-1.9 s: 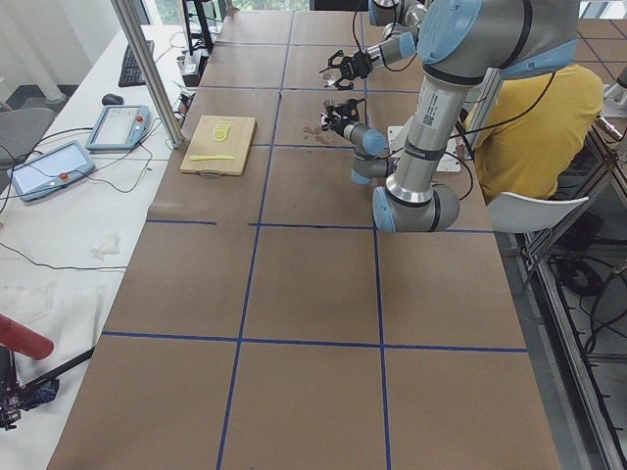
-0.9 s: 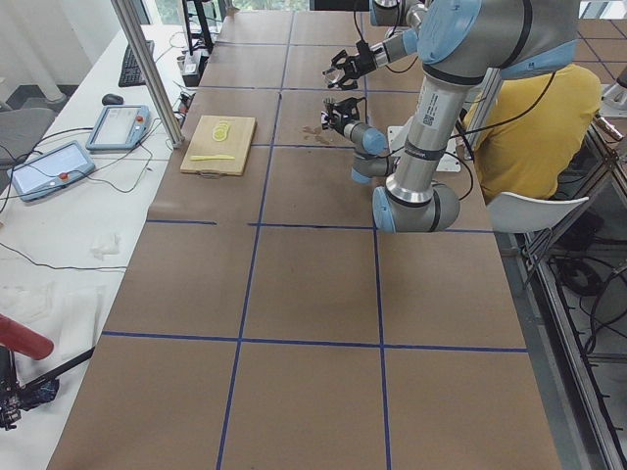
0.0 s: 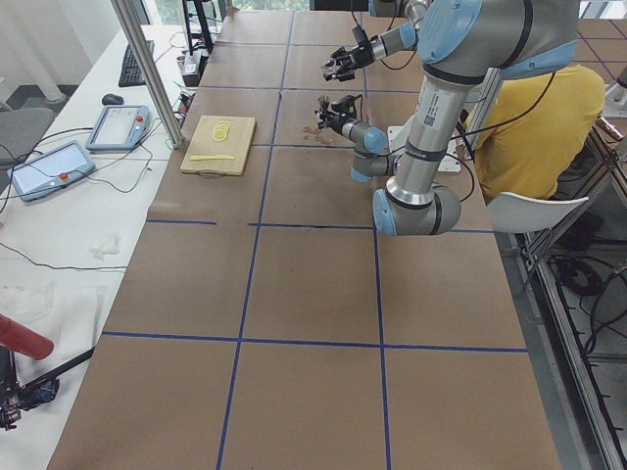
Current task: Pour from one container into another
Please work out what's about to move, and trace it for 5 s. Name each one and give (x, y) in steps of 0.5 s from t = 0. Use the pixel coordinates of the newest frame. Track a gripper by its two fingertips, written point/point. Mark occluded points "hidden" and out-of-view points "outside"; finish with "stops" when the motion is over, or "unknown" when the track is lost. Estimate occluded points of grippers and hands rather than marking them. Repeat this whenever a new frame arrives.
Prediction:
steel jigger: (323, 109) (314, 118) (300, 133) (283, 161) (276, 186) (273, 208) (271, 228) (271, 243) (274, 250) (277, 257) (278, 257)
small clear glass cup: (328, 71) (321, 65) (314, 61) (311, 62) (308, 64) stops
robot's left gripper: (317, 113)/(320, 111) (305, 117)/(309, 115) (289, 145)/(292, 142) (268, 162)/(271, 159) (262, 186)/(265, 184) (262, 219)/(264, 214) (260, 239)/(261, 234) (259, 249)/(260, 244) (264, 261)/(264, 256) (268, 265)/(269, 259) (270, 265)/(270, 260)
robot's right gripper: (325, 80)/(322, 71) (315, 71)/(313, 63) (310, 68)/(308, 60) (307, 69)/(306, 61) (305, 72)/(304, 63) stops

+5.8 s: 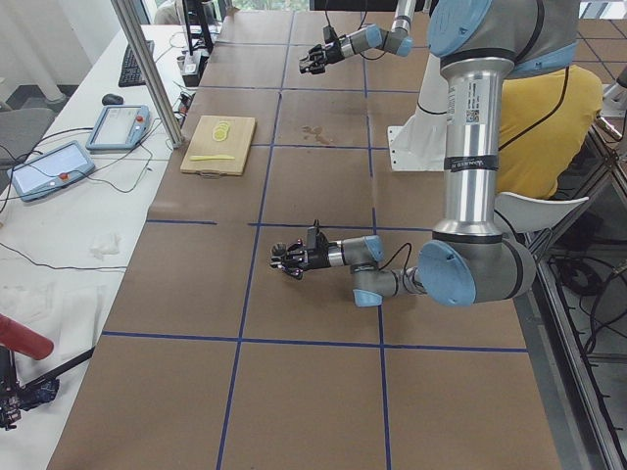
robot's left gripper: (272, 265)/(272, 260) (272, 266)/(273, 260) (274, 271)/(276, 253) (280, 272)/(283, 249) (286, 276)/(290, 252) (297, 279)/(302, 255) (307, 297)/(313, 270) (313, 320)/(318, 290) (317, 323)/(321, 293) (305, 318)/(311, 289) (270, 306)/(280, 280)

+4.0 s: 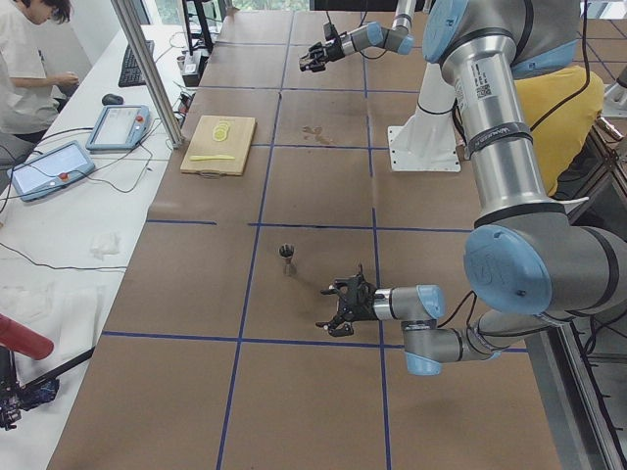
small clear glass cup: (305, 64) (305, 64) (305, 65) (304, 67) (304, 69) (305, 79) (306, 89) stops
robot's left gripper: (317, 323)/(321, 293) (303, 318)/(309, 289) (268, 306)/(277, 279) (222, 295)/(236, 270) (212, 299)/(224, 270) (220, 288)/(230, 259) (219, 281)/(229, 252) (219, 280)/(228, 251) (219, 277)/(228, 247) stops
robot's right gripper: (301, 71)/(300, 64) (301, 71)/(300, 64) (301, 73)/(300, 65) (300, 74)/(300, 66) (300, 80)/(300, 73) (301, 95)/(301, 88) stops

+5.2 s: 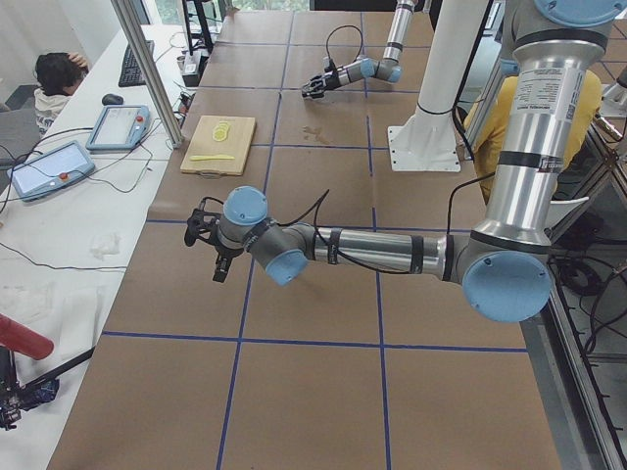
robot's left gripper: (219, 275)/(228, 245) (219, 275)/(228, 246) (220, 274)/(229, 245) (220, 274)/(229, 244) (220, 274)/(229, 244) (220, 274)/(229, 244) (221, 273)/(230, 243) (221, 272)/(229, 242) (221, 273)/(229, 243) (221, 279)/(230, 250) (220, 311)/(234, 282)
robot's right gripper: (303, 98)/(303, 92) (304, 98)/(304, 89) (306, 97)/(305, 87) (309, 97)/(309, 86) (320, 91)/(319, 81) (328, 82)/(325, 72) (330, 67)/(327, 58) (319, 60)/(316, 51) (298, 53)/(296, 43) (280, 31)/(278, 21) (291, 13)/(287, 5)

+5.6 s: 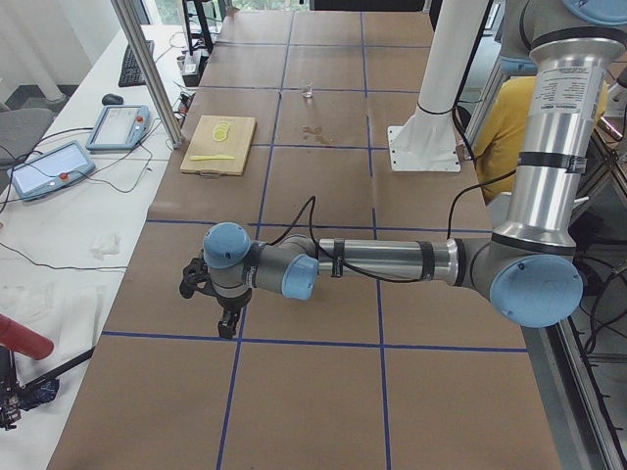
robot's left gripper: (240, 331)/(250, 297) (277, 339)/(283, 304) (283, 322)/(291, 288) (281, 322)/(292, 289) (284, 331)/(295, 298) (285, 333)/(295, 299) (286, 336)/(297, 303) (290, 337)/(298, 303) stops
robot's right gripper: (306, 9)/(300, 2) (311, 9)/(306, 2) (316, 11)/(311, 5) (316, 13)/(311, 6) (319, 14)/(313, 7) (323, 17)/(318, 10) (326, 18)/(321, 12) stops

